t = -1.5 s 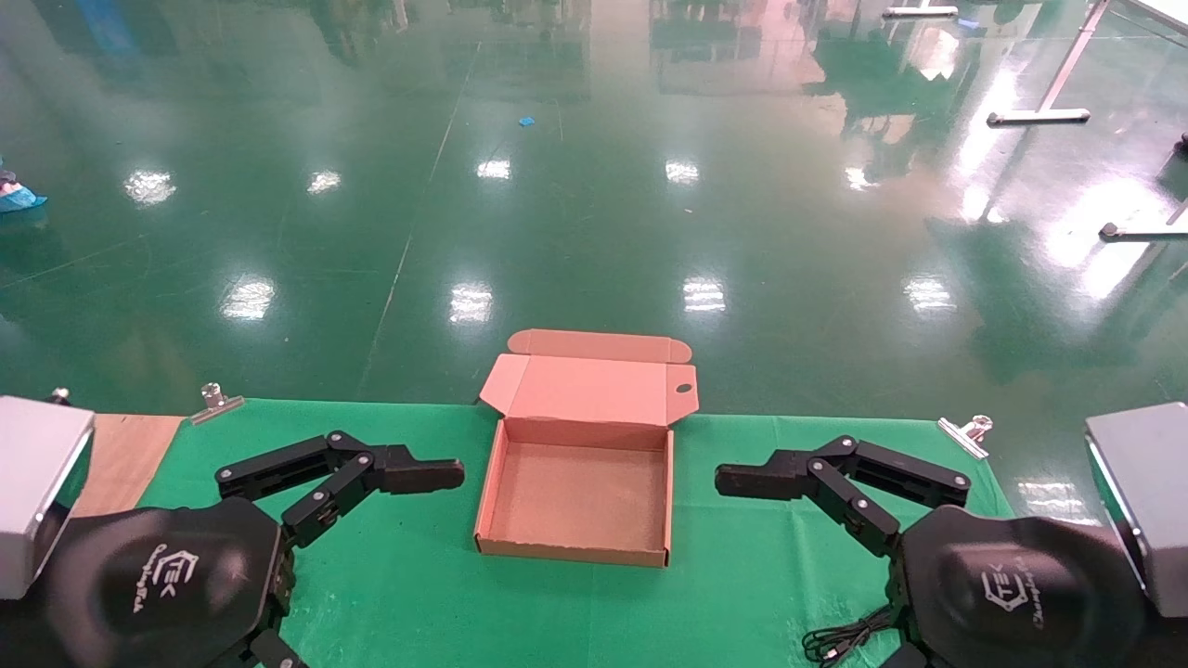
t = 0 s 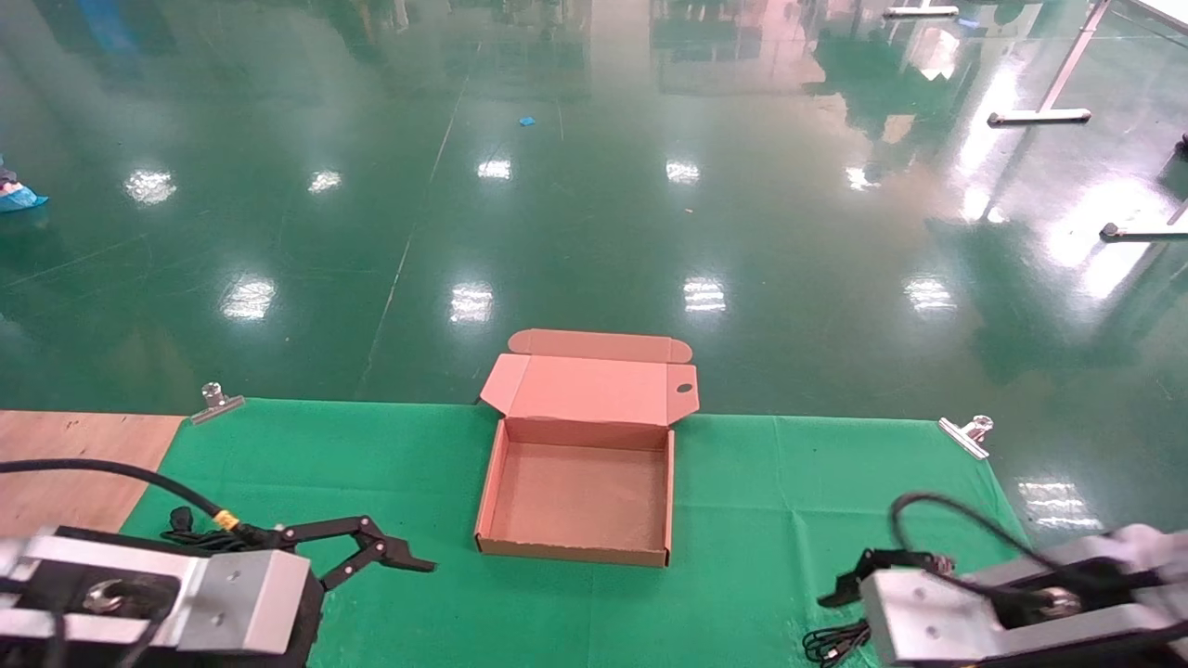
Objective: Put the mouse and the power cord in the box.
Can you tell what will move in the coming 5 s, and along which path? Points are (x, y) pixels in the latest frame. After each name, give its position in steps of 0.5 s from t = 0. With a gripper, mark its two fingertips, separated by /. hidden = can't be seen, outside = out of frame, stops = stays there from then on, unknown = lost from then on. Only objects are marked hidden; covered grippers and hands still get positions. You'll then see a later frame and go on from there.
robot's left gripper: outside/(422, 577) (300, 652)/(335, 565) (240, 568)/(275, 500) (189, 560)/(228, 494) (201, 580)/(238, 514) (200, 591)/(235, 524) (197, 593)/(233, 526) (195, 591)/(229, 523) (210, 590)/(242, 530) (214, 579)/(233, 543) (212, 575)/(222, 558)
robot's right gripper: outside/(835, 651) outside/(913, 620) outside/(888, 606) outside/(869, 620) outside/(873, 628) outside/(874, 627) outside/(861, 625) outside/(851, 616) outside/(858, 619) outside/(864, 634) (875, 666)/(867, 653)

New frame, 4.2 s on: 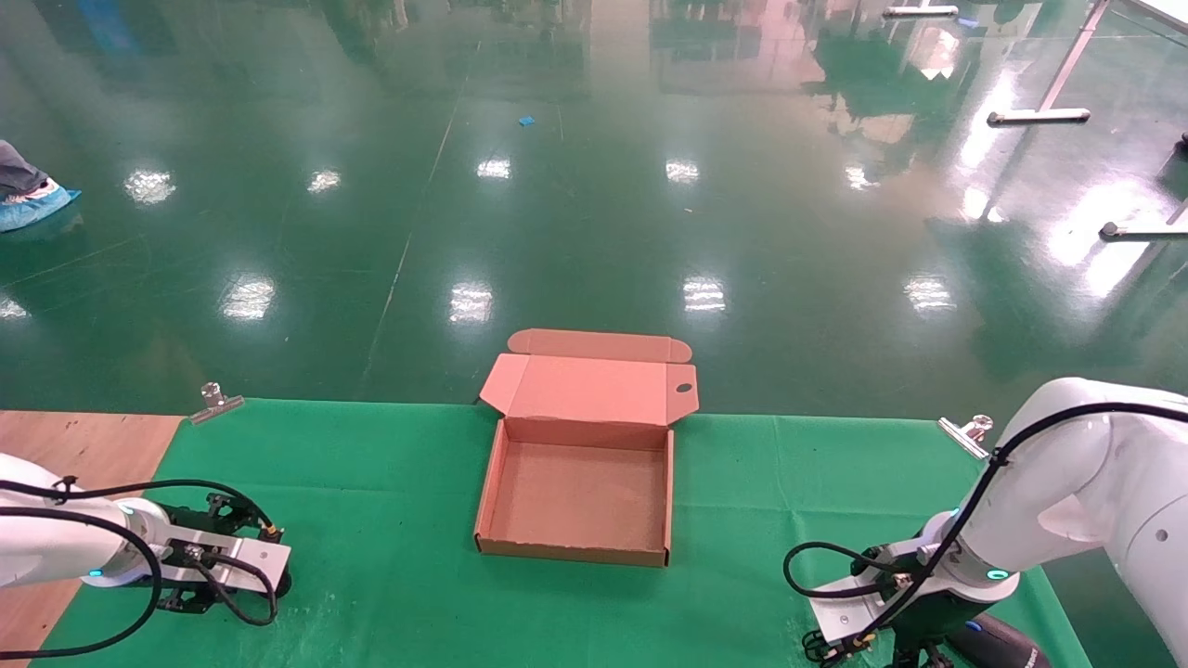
black power cord: (221, 553) (230, 547) (225, 535) (220, 524) (222, 510) (256, 492) (331, 439) (423, 381) (489, 361) (550, 365) (570, 434)
black wired mouse: (986, 644) (986, 644) (976, 635) (967, 627) (936, 602) (817, 511) (740, 436) (715, 404) (699, 396) (707, 411) (705, 436)
robot's left gripper: (213, 585)/(241, 533) (214, 577)/(228, 552) (210, 568)/(220, 551) (206, 538)/(214, 524) (214, 520)/(222, 508) (257, 516)/(265, 503) (333, 445)/(341, 431) (436, 383)/(443, 371) (485, 363)/(492, 352) (550, 371)/(555, 360) (562, 437)/(567, 426)
robot's right gripper: outside/(860, 624) outside/(866, 643) (872, 664)/(867, 655) (867, 643)/(864, 637) (856, 593)/(853, 587) (821, 507)/(818, 501) (741, 409)/(738, 404) (679, 359)/(676, 353) (664, 349)/(662, 343) (672, 362)/(670, 357) (687, 401)/(685, 395)

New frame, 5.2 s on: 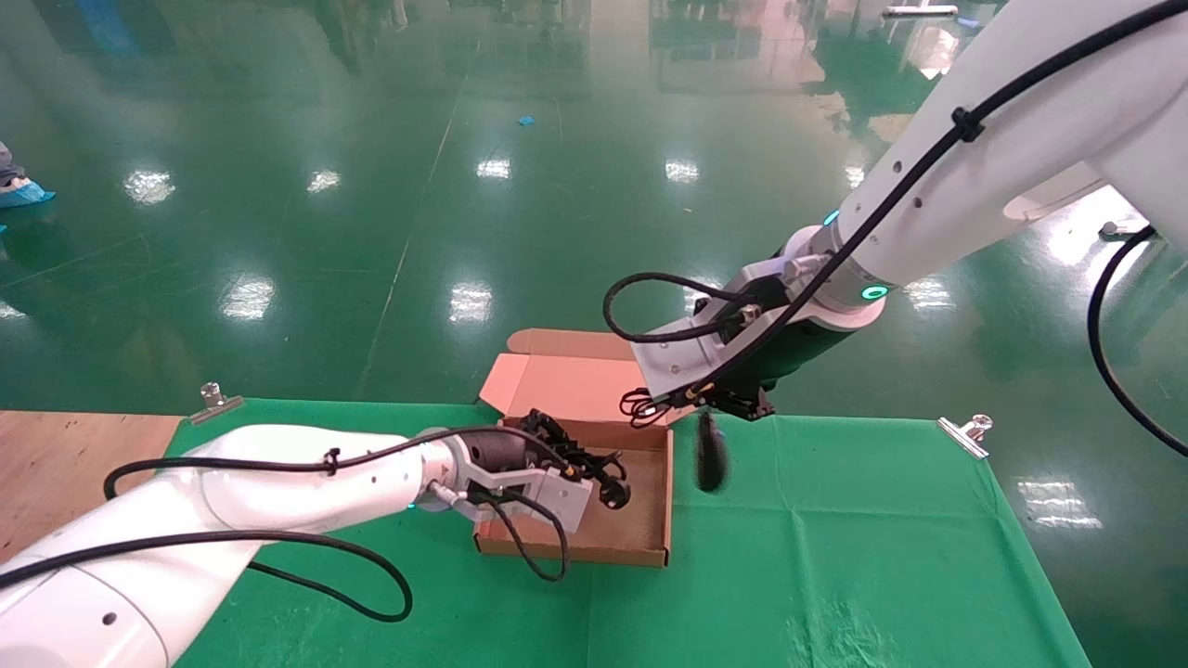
black power cord: (574, 462) (569, 478) (565, 497) (570, 508) stops
black wired mouse: (704, 445) (684, 436) (722, 462) (692, 457) (673, 451) (655, 447) (636, 458) (618, 469) stops
robot's left gripper: (562, 454)/(567, 444) (558, 479)/(563, 470) (559, 504)/(564, 494) (561, 521)/(569, 503) (543, 511)/(559, 470) (476, 480)/(493, 417) (443, 480)/(452, 406) (444, 489)/(446, 415) (446, 488)/(447, 414) (448, 489)/(449, 414) (480, 488)/(470, 407)
robot's right gripper: (691, 407)/(689, 402) (698, 418)/(695, 413) (700, 428)/(697, 423) (694, 433)/(691, 427) (669, 421)/(667, 416) (618, 411)/(615, 406) (591, 440)/(589, 435) (603, 486)/(601, 481) (604, 493)/(600, 482) (604, 526)/(594, 492) (577, 607)/(578, 535)

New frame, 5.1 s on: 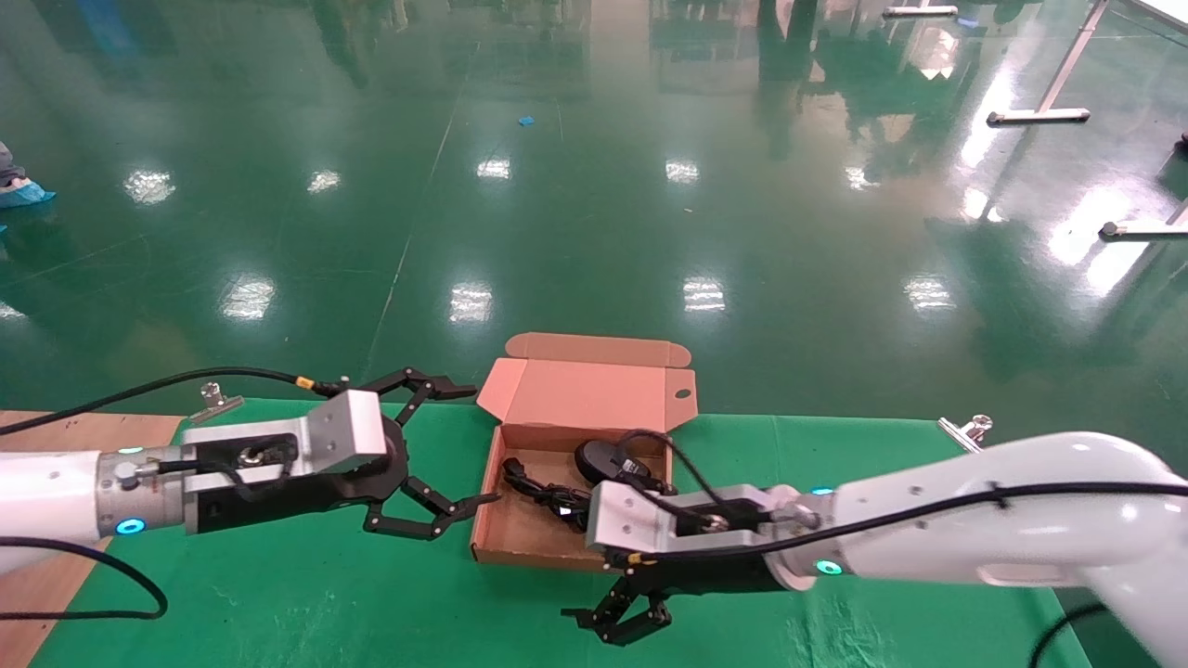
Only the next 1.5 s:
robot's left gripper: (487, 487)/(474, 404) (496, 491)/(475, 397) (479, 534)/(462, 417) (444, 649)/(446, 485)
robot's right gripper: (570, 618)/(577, 539) (575, 628)/(595, 529) (648, 644)/(663, 513) outside/(732, 531)

